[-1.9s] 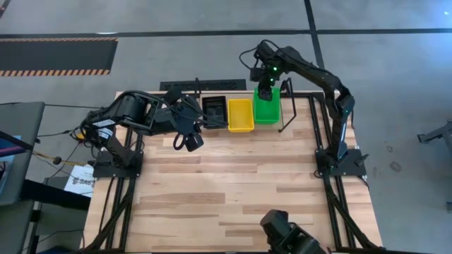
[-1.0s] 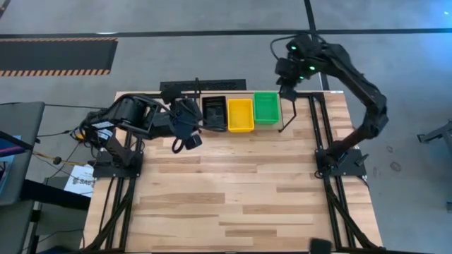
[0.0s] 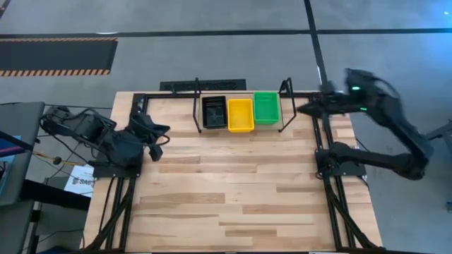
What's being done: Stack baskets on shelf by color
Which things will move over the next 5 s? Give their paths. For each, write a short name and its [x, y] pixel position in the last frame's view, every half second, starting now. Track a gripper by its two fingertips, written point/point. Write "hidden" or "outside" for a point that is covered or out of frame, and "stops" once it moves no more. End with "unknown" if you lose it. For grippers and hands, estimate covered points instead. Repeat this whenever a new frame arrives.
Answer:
robot's left gripper: [170, 128]/[170, 128] [162, 118]/[162, 118] [163, 121]/[163, 121] [163, 121]/[163, 121] [163, 121]/[163, 121] [163, 121]/[163, 121] [163, 121]/[163, 121] [162, 122]/[162, 122] [162, 122]/[162, 122] [162, 123]/[162, 123] [164, 135]/[164, 135]
robot's right gripper: [297, 110]/[297, 110] [253, 141]/[253, 141] [247, 148]/[247, 148] [244, 134]/[244, 134] [241, 132]/[241, 132] [241, 126]/[241, 126] [243, 119]/[243, 119] [261, 115]/[261, 115] [266, 120]/[266, 120] [261, 105]/[261, 105] [299, 128]/[299, 128]

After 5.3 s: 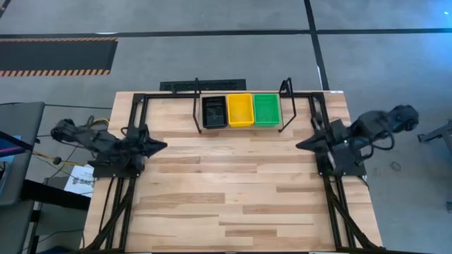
robot's left gripper: [168, 145]/[168, 145] [169, 146]/[169, 146] [170, 135]/[170, 135] [172, 140]/[172, 140] [179, 147]/[179, 147] [179, 145]/[179, 145] [179, 151]/[179, 151] stops
robot's right gripper: [297, 147]/[297, 147] [295, 164]/[295, 164] [303, 152]/[303, 152] [290, 143]/[290, 143] [288, 145]/[288, 145] [285, 148]/[285, 146] [289, 165]/[288, 164] [287, 168]/[286, 166] [286, 165]/[285, 163] stops

